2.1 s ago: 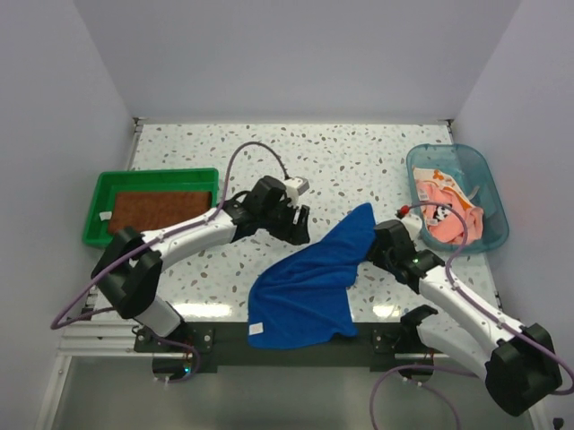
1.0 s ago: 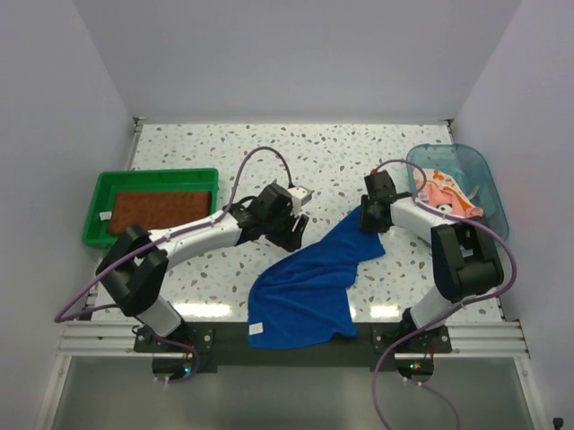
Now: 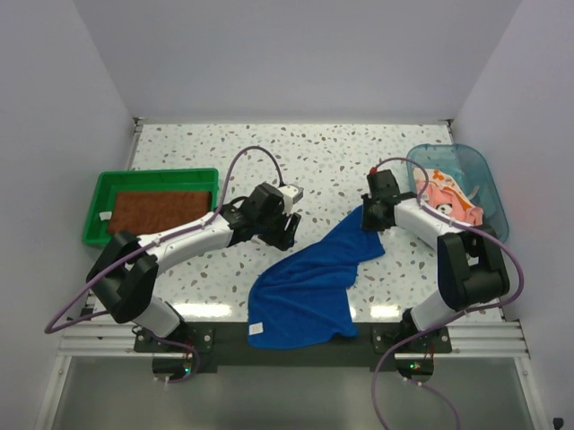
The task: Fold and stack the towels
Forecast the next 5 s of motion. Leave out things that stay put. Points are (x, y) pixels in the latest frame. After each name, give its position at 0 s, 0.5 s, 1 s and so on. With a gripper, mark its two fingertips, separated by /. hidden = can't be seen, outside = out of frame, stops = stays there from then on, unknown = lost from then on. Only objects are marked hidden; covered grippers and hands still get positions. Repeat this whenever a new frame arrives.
blue towel: (310, 287) (308, 281) (303, 266) (300, 260) (299, 262) (296, 268) stops
robot's left gripper: (277, 234)/(293, 243) (267, 227)/(284, 235) (235, 225)/(255, 229) (251, 233)/(267, 237) (269, 253)/(277, 255) (250, 278)/(268, 278) (241, 195)/(264, 199) (243, 186)/(258, 193) (248, 187)/(262, 194) (250, 188)/(264, 194) (254, 191)/(261, 194)
robot's right gripper: (363, 228)/(367, 228) (350, 200)/(350, 200) (273, 150)/(288, 146) (330, 187)/(338, 186) (335, 218)/(341, 217) (336, 242)/(344, 242) (334, 195)/(348, 194) (340, 187)/(350, 185) (338, 194)/(347, 192) (341, 195)/(341, 195) (341, 195)/(341, 195)

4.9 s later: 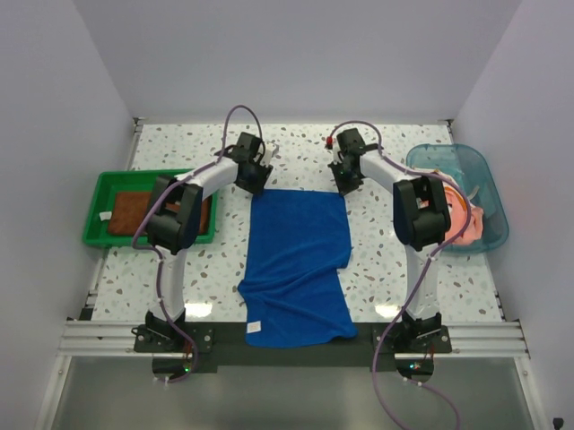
blue towel: (297, 270) (296, 269) (299, 241) (302, 213) (304, 206) (305, 214) (305, 215) (307, 219) stops
robot's left gripper: (253, 190)/(262, 194) (258, 193)/(258, 193) (255, 127)/(255, 127) (250, 126)/(250, 126) (258, 153)/(258, 153) (256, 193)/(256, 193) (256, 175)/(256, 175) (256, 221)/(256, 221) (255, 231)/(255, 231) (256, 229)/(256, 229) (256, 251)/(257, 251)
robot's right gripper: (341, 195)/(341, 195) (340, 195)/(340, 195) (340, 120)/(340, 120) (342, 119)/(342, 119) (356, 142)/(356, 142) (356, 192)/(356, 192) (359, 176)/(359, 176) (360, 219)/(360, 219) (358, 224)/(358, 224) (363, 222)/(363, 222) (359, 242)/(359, 242)

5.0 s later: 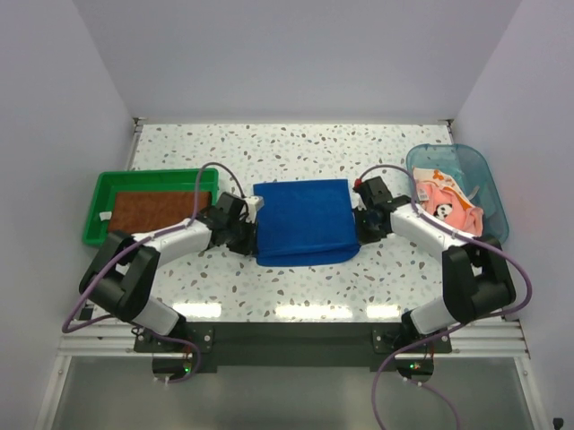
blue towel: (305, 223) (305, 224) (305, 224) (305, 224) (305, 224) (305, 224) (305, 224) (306, 224) (308, 226) (307, 232) (307, 243)
robot's left gripper: (254, 251)/(258, 252) (243, 255)/(263, 260) (244, 245)/(266, 247) (237, 241)/(264, 241) (235, 241)/(262, 242) (236, 243)/(260, 242) (250, 241)/(270, 241) (262, 253)/(280, 254) (261, 259)/(276, 260) (255, 267)/(264, 268) (244, 257)/(262, 259)
robot's right gripper: (360, 242)/(360, 242) (355, 255)/(361, 254) (330, 244)/(344, 242) (313, 253)/(326, 247) (314, 271)/(324, 265) (306, 256)/(313, 251) (328, 242)/(334, 241) (347, 254)/(353, 254) (355, 257)/(359, 258) (351, 265)/(356, 266) (350, 256)/(359, 258)

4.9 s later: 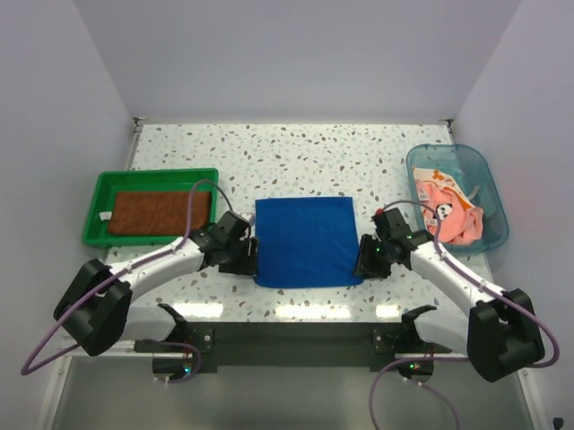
blue towel: (307, 243) (307, 242) (306, 241) (299, 235) (299, 235) (299, 235) (299, 235) (299, 235) (299, 235) (299, 226) (298, 218)
robot's left gripper: (241, 271)/(258, 273) (255, 201)/(268, 202) (260, 202)/(272, 203) (249, 187)/(272, 197) (249, 174)/(266, 189) (250, 183)/(263, 198) (249, 185)/(259, 196) (255, 193)/(258, 196) (256, 197)/(256, 197) (255, 185)/(255, 185) (252, 175)/(252, 175)
robot's right gripper: (352, 273)/(361, 275) (339, 200)/(344, 201) (346, 197)/(350, 198) (349, 182)/(360, 180) (343, 188)/(352, 182) (337, 193)/(343, 188) (339, 193)/(340, 192) (339, 193)/(339, 193) (340, 193)/(340, 193) (343, 184)/(343, 184) (346, 171)/(346, 171)

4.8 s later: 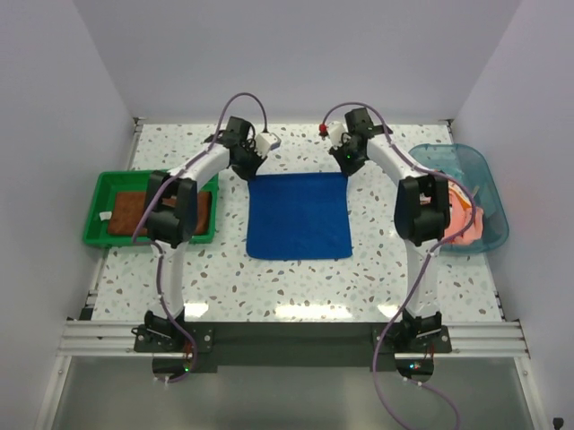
blue towel: (299, 217) (298, 220) (298, 225) (299, 232) (299, 233) (299, 233) (300, 233) (301, 234) (301, 234) (302, 235) (305, 238)
robot's left gripper: (253, 178)/(253, 178) (248, 183)/(248, 183) (247, 199)/(247, 199) (248, 223)/(248, 223) (249, 234)/(249, 234) (249, 231)/(249, 231) (250, 240)/(250, 240) (238, 246)/(257, 251) (254, 228)/(267, 229) (258, 261)/(265, 261) (250, 260)/(257, 260)
robot's right gripper: (345, 174)/(345, 174) (346, 183)/(346, 183) (349, 190)/(349, 190) (351, 222)/(351, 222) (349, 225)/(349, 225) (351, 224)/(351, 224) (352, 230)/(352, 230) (347, 247)/(357, 244) (339, 229)/(350, 229) (338, 249)/(347, 250) (343, 252)/(353, 254)

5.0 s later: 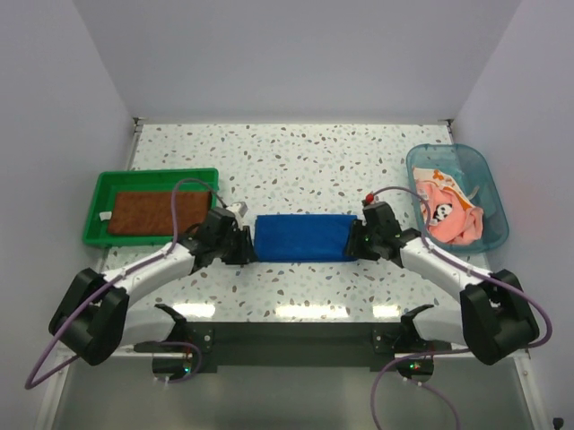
blue towel: (305, 238) (307, 238) (311, 239) (312, 239) (311, 240) (312, 240) (316, 239) (317, 237) (317, 237) (316, 238) (293, 234)
robot's left gripper: (250, 258)/(258, 258) (263, 242)/(268, 242) (253, 248)/(266, 247) (195, 202)/(224, 194) (175, 208)/(206, 199) (173, 210)/(205, 202) (203, 225)/(230, 215) (240, 236)/(265, 225) (257, 245)/(279, 233) (270, 240)/(276, 237) (260, 227)/(260, 227)
robot's right gripper: (343, 252)/(354, 254) (346, 250)/(349, 250) (351, 249)/(359, 250) (279, 246)/(296, 236) (257, 264)/(269, 252) (262, 258)/(262, 258) (275, 253)/(275, 253) (274, 249)/(274, 249) (272, 249)/(272, 249) (270, 249)/(270, 249) (263, 255)/(285, 242)

